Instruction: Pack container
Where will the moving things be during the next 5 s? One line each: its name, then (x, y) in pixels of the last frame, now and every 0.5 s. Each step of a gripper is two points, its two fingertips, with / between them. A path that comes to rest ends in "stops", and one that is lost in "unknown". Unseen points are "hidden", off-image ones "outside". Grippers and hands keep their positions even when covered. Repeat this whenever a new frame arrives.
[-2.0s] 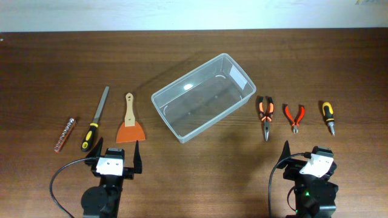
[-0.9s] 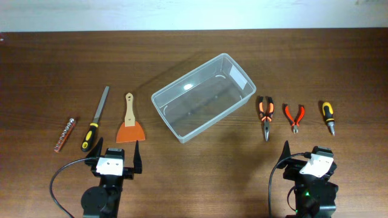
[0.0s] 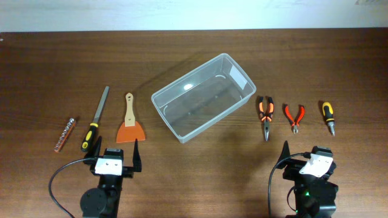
robot's left gripper: (101, 137)/(135, 140) (105, 139)/(139, 145) (112, 93)/(147, 104) (128, 75)/(159, 88) (149, 97)/(149, 98) (173, 117)/(173, 117) (187, 138)/(187, 138) (189, 139)/(189, 139) (186, 142)/(186, 142) (176, 136)/(176, 136) (164, 127)/(164, 127)
robot's right gripper: (286, 143)/(318, 148) (280, 140)/(314, 138) (278, 107)/(312, 101) (269, 76)/(299, 73) (260, 71)/(283, 71) (251, 78)/(267, 78) (248, 82)/(250, 82) (242, 86)/(242, 86) (241, 95)/(241, 95) (243, 105)/(243, 105) (238, 110)/(238, 110)

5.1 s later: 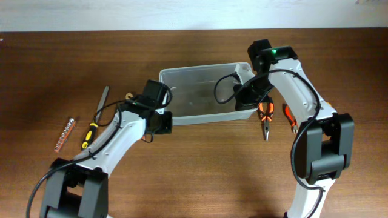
clear plastic container: (208, 94) (209, 94) (209, 94) (209, 94) (199, 94) stops
orange scraper with wooden handle: (130, 119) (130, 119) (130, 119) (130, 119) (130, 119) (130, 119) (130, 119) (130, 119) (130, 119) (130, 119) (127, 106)
robot's left gripper: (161, 126)/(161, 126) (148, 115)/(148, 115) (119, 104)/(119, 104) (116, 105)/(116, 105) (116, 108)/(116, 108) (116, 93)/(117, 92) (125, 96)/(127, 96) (120, 116)/(138, 115) (119, 117)/(137, 117) (123, 119)/(137, 118) (125, 117)/(133, 117)
robot's right gripper: (236, 110)/(236, 110) (249, 86)/(249, 86) (276, 83)/(276, 83) (263, 96)/(263, 96) (251, 98)/(251, 98) (265, 102)/(265, 102) (277, 81)/(277, 81) (272, 86)/(304, 81) (281, 102)/(316, 99) (283, 107)/(318, 105) (283, 110)/(319, 108)

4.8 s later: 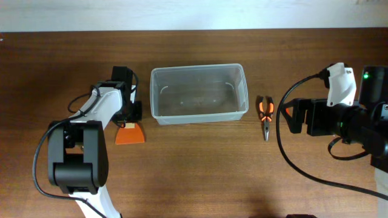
orange scraper with wooden handle: (130, 121) (123, 84) (174, 77) (193, 84) (189, 91) (185, 95) stops
robot's left gripper: (127, 120)/(134, 120) (120, 83)/(128, 83) (179, 62)/(183, 70) (199, 74)/(198, 83) (191, 90)/(191, 97) (182, 87)/(184, 94) (181, 73)/(187, 99) (133, 59)/(157, 85) (67, 120)/(95, 118) (85, 130)/(105, 130) (85, 131)/(102, 133)
robot's right gripper: (283, 109)/(317, 107) (285, 110)/(320, 108) (285, 110)/(320, 108) (285, 113)/(320, 112) (285, 119)/(321, 118) (285, 119)/(321, 118) (285, 119)/(321, 118) (285, 118)/(321, 117) (282, 114)/(317, 114) (279, 111)/(313, 112) (279, 110)/(313, 111)

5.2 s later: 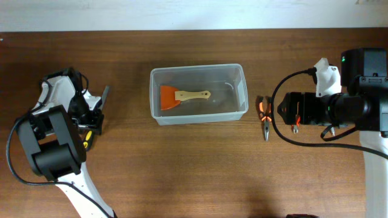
metal file with black and yellow handle: (95, 119) (95, 119) (95, 119) (96, 119) (96, 119) (105, 94) (158, 68) (198, 67) (200, 72) (203, 77) (202, 82)
robot's left gripper: (85, 134)/(101, 135) (88, 134)/(103, 135) (91, 129)/(104, 130) (91, 133)/(103, 135) (95, 134)/(98, 134) (99, 120)/(102, 121) (145, 59)/(148, 62) (199, 77)/(198, 82) (193, 78)/(193, 82) (189, 76)/(190, 79) (184, 68)/(192, 93)

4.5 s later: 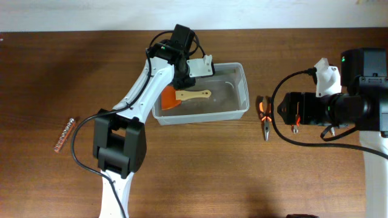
metal file with black and yellow handle: (203, 78) (202, 82) (201, 86) stops
orange socket rail: (65, 135) (65, 135) (65, 135) (65, 135) (65, 135) (65, 135) (66, 134) (68, 134) (68, 134) (87, 90) hidden
robot's left gripper: (189, 76)/(190, 80) (183, 68)/(192, 93) (144, 68)/(162, 93) (63, 105)/(89, 102) (63, 127)/(84, 128) (60, 125)/(77, 129) (67, 130)/(80, 134) (71, 132)/(75, 132) (71, 129)/(75, 130) (93, 79)/(97, 81) (178, 61)/(180, 65)

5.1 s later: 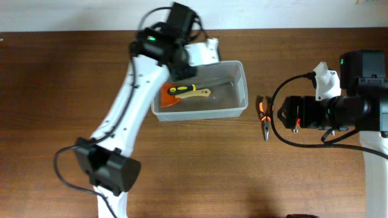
orange socket rail: hidden hidden (213, 96) (211, 101) (209, 107) stops
robot's left gripper: (191, 62)/(192, 66) (214, 88)/(214, 92) (218, 90)/(218, 94) (221, 94)/(221, 100) (215, 82)/(218, 107) (205, 36)/(217, 72) (138, 32)/(166, 62) (92, 41)/(129, 58) (92, 42)/(129, 60) (92, 43)/(129, 60) (95, 43)/(131, 60)
robot's right gripper: (279, 115)/(313, 116) (279, 115)/(313, 116) (279, 116)/(313, 117) (279, 119)/(313, 120) (279, 121)/(313, 123) (279, 112)/(312, 113) (275, 103)/(293, 105) (266, 110)/(282, 112) (267, 108)/(283, 111) (265, 119)/(279, 122) (259, 117)/(273, 121)

